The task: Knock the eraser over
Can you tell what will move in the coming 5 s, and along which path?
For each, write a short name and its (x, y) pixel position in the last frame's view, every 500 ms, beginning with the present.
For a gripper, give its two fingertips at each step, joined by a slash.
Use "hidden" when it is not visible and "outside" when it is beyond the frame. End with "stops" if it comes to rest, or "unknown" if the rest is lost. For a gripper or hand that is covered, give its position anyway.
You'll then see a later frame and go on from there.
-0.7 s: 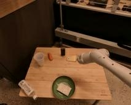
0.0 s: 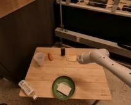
robot's right gripper: (78, 62)/(67, 60) (78, 62)/(67, 60) (77, 61)/(68, 59) (72, 55)/(69, 55) (72, 54)/(71, 54) (71, 52)/(70, 52) (71, 51)/(70, 50) (70, 50)/(69, 49) (70, 50)/(69, 49) (69, 50)/(68, 50) (69, 50)/(68, 50)

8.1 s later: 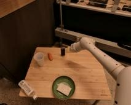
robot's right gripper: (67, 51)/(66, 51) (67, 52)/(66, 52) (67, 53)/(66, 53) (66, 54)/(65, 54) (66, 55)/(65, 55) (66, 55)/(65, 55) (65, 56)/(64, 56) (66, 56)/(63, 56) (66, 56)/(62, 56) (65, 56)/(62, 56) (65, 56)/(61, 56)

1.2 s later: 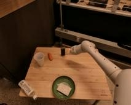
robot's right gripper: (67, 53)/(66, 53) (66, 54)/(65, 54) (66, 55)/(65, 55) (65, 56)/(64, 55) (66, 56)/(63, 56) (65, 56)/(62, 56) (65, 56)/(62, 56) (65, 56)/(62, 56) (64, 56)/(61, 56) (63, 56)/(62, 56) (63, 55)/(62, 55)

